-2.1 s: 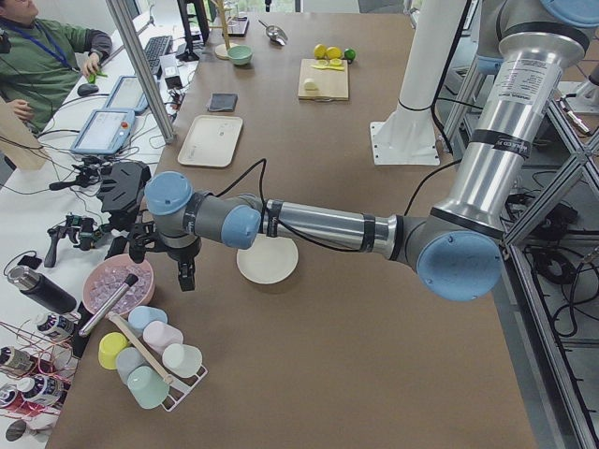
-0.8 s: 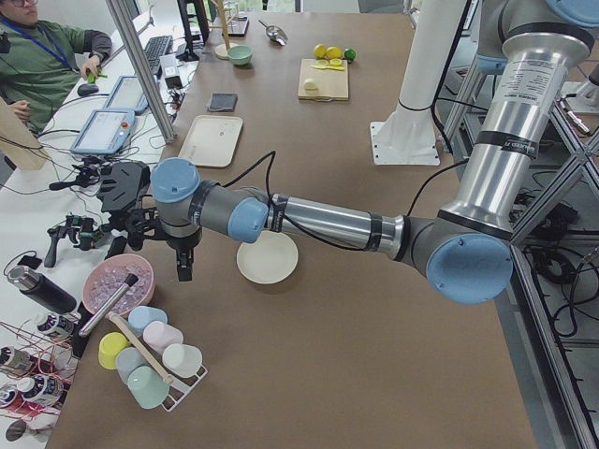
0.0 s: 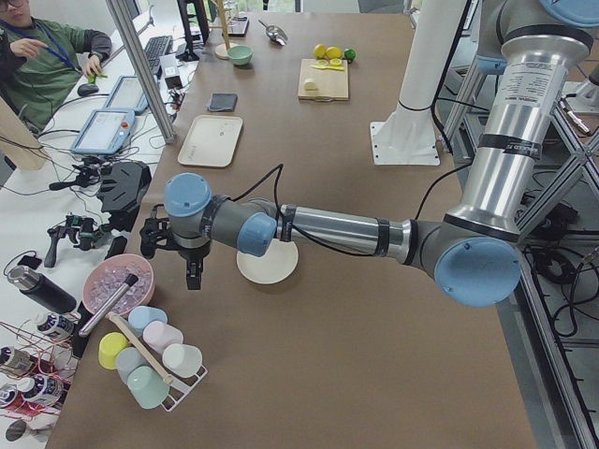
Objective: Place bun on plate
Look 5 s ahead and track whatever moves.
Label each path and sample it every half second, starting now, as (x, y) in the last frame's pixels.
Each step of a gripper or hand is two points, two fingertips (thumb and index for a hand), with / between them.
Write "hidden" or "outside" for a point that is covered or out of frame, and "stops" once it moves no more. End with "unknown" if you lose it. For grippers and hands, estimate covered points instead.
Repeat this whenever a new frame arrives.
round cream plate: (268, 258) (268, 258) (268, 258) (268, 258) (268, 258) (267, 258) (265, 256) (264, 255) (250, 232) (239, 185) (250, 147)
green handheld tool: (93, 75) (93, 75) (93, 75) (93, 75) (93, 75) (93, 75) (96, 76) (98, 76) (102, 77) (107, 77) (111, 76)
hand on the left: (41, 48)/(48, 46) (38, 84)/(42, 87) (36, 107)/(37, 113) stops
hand on the right: (87, 75)/(96, 74) (88, 75)/(97, 74) (88, 75)/(98, 75) (88, 74)/(98, 74) (89, 74)/(99, 74) (89, 74)/(100, 74) (90, 74)/(101, 74) (91, 75)/(102, 75) (93, 74)/(103, 75) (98, 72)/(107, 74) (103, 70)/(111, 73)
robot's left gripper: (196, 284)/(199, 252) (211, 286)/(218, 255) (228, 276)/(238, 250) (234, 290)/(245, 267) (242, 281)/(253, 261) (247, 281)/(257, 264) (251, 282)/(257, 273) (246, 279)/(247, 276) (231, 258)/(232, 257) (220, 211)/(221, 209) (238, 163)/(238, 162)

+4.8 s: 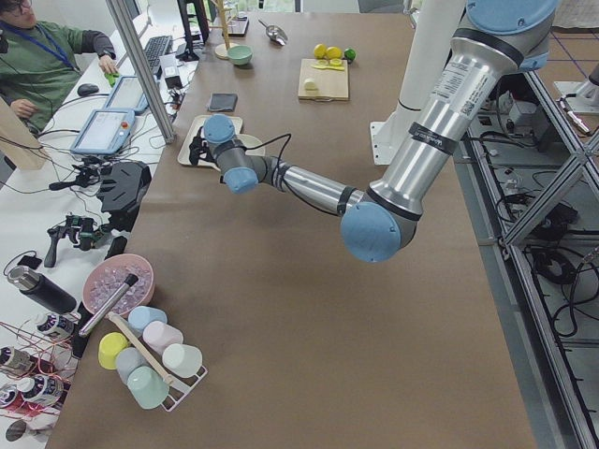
round cream plate: (241, 151) (264, 140) (285, 131) (291, 132) (297, 134) stops
robot's left gripper: (229, 177)/(229, 176) (255, 147)/(256, 146) (282, 145)/(282, 144) (291, 147)/(292, 145) (279, 156)/(285, 137) (252, 172)/(262, 152) (234, 189)/(243, 168) stops
robot's right gripper: (262, 11)/(263, 4) (261, 11)/(263, 4) (262, 11)/(263, 4) (262, 12)/(263, 6) (260, 17)/(260, 10) (262, 36)/(263, 29) (277, 58)/(278, 50) (291, 78)/(290, 70) (300, 84)/(299, 75) (306, 88)/(304, 78) (307, 90)/(305, 80)

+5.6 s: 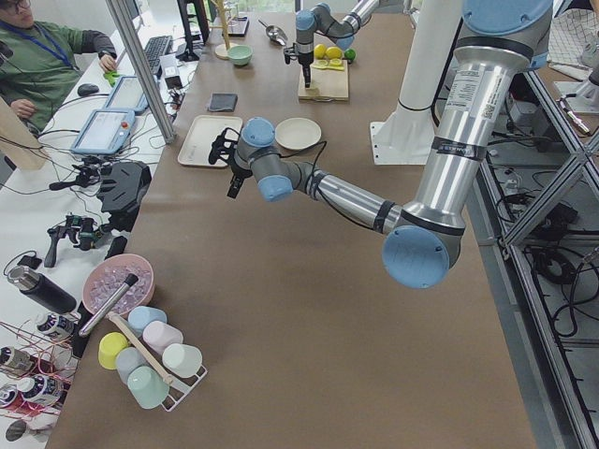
pale yellow bun: (310, 84) (306, 81) (292, 77) (290, 92) (291, 113) (290, 129) (286, 133) stops
hand on the left: (35, 107)/(35, 112) (37, 107)/(41, 113) (62, 98)/(61, 104) outside outside outside outside outside outside outside outside
robot's left gripper: (231, 195)/(240, 173) (231, 193)/(240, 171) (238, 191)/(246, 170) (239, 192)/(247, 170) (239, 195)/(247, 173) (238, 196)/(246, 175) (233, 202)/(241, 180) (202, 219)/(211, 195) (164, 234)/(173, 207) (142, 260)/(150, 229) (144, 291)/(157, 258)
robot's right gripper: (308, 89)/(307, 83) (305, 85)/(305, 84) (289, 80)/(289, 79) (284, 92)/(284, 92) (288, 117)/(288, 117) (295, 127)/(290, 123) (293, 121)/(285, 114) (269, 85)/(265, 79) (258, 50)/(254, 43) (259, 28)/(256, 21) (262, 20)/(259, 11)

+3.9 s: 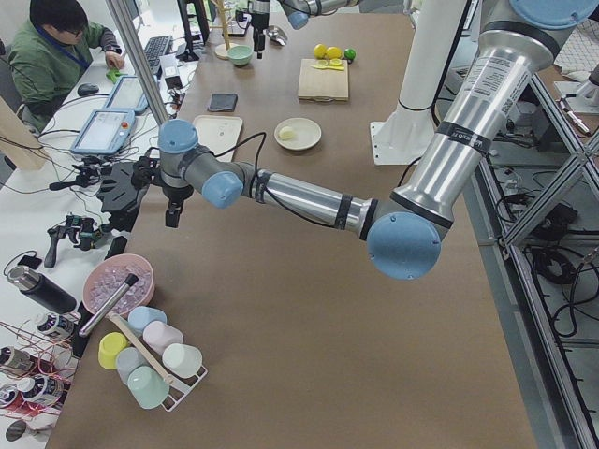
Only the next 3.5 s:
robot's left gripper: (175, 226)/(183, 200) (147, 251)/(155, 221) (141, 283)/(153, 251) (154, 303)/(167, 270) (162, 316)/(174, 281) stops
robot's right gripper: (260, 61)/(256, 54) (258, 32)/(255, 25) (261, 21)/(258, 13) (266, 17)/(263, 8) (270, 14)/(269, 5) (266, 14)/(265, 5) stops

